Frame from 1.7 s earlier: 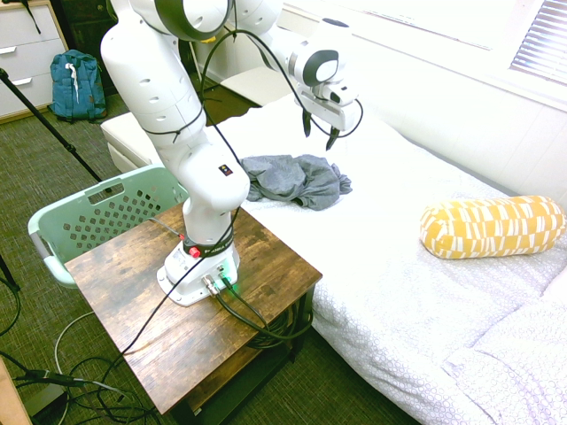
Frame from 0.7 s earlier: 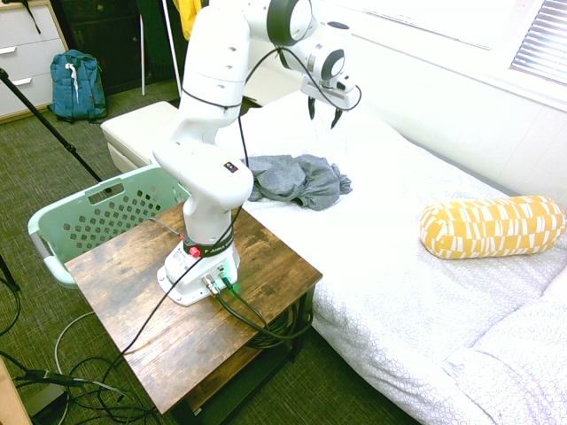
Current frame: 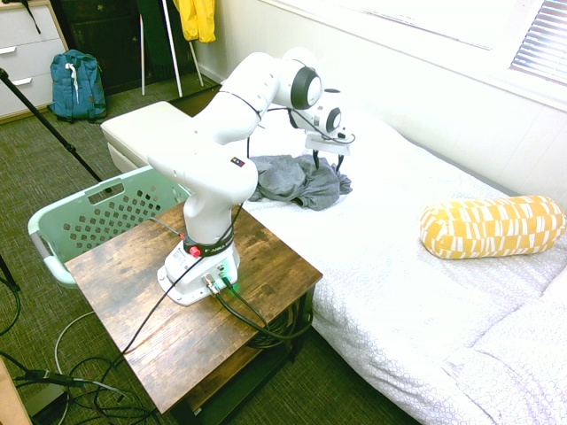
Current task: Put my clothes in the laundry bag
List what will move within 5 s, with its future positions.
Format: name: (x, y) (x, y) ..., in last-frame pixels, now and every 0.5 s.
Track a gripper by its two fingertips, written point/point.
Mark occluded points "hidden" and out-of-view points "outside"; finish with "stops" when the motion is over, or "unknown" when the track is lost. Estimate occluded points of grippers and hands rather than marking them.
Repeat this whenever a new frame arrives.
gray shirt: (294, 181) (294, 181) (294, 181) (294, 181) (294, 182) (294, 182) (295, 182) (298, 173) (303, 155) (266, 163) (228, 171)
robot gripper: (317, 169)/(337, 173) (312, 175)/(330, 179) (308, 180)/(325, 184) (310, 183)/(326, 186) (315, 186)/(324, 188) (319, 187)/(322, 188) (321, 181)/(324, 182) (328, 144)/(331, 145) (322, 99)/(326, 100) (256, 118)/(260, 118) (190, 136)/(194, 136)

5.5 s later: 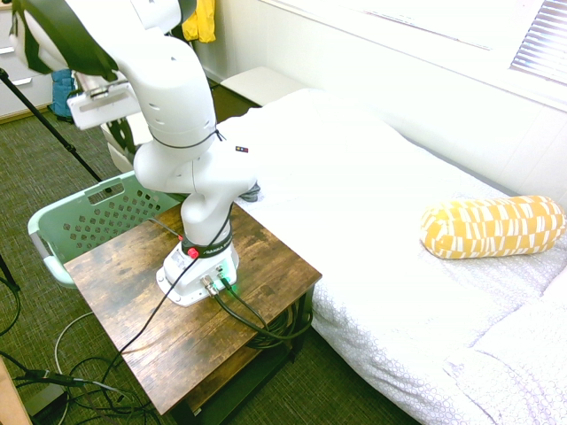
gray shirt: (193, 179) (184, 188) (181, 201) (187, 200) (194, 200) (200, 199) stops
robot gripper: (128, 153)/(132, 152) (123, 172)/(130, 170) (128, 181)/(139, 176) (156, 161)/(171, 160) (185, 142)/(203, 144) (213, 126)/(234, 131) (229, 153)/(251, 158) (236, 171)/(257, 175) (236, 179)/(254, 183) (238, 181)/(250, 184) (240, 184)/(246, 185)

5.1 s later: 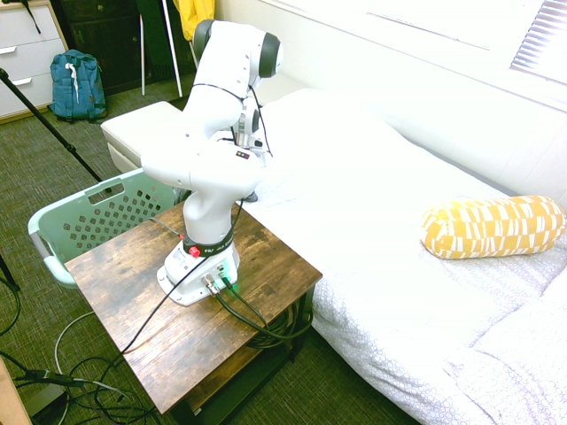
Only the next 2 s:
gray shirt: (200, 199) (200, 199) (195, 195) (176, 204) (165, 209)
robot gripper: (241, 184)/(245, 185) (240, 181)/(244, 182) (218, 166)/(221, 166) (171, 172)/(175, 171) (143, 175)/(147, 174)

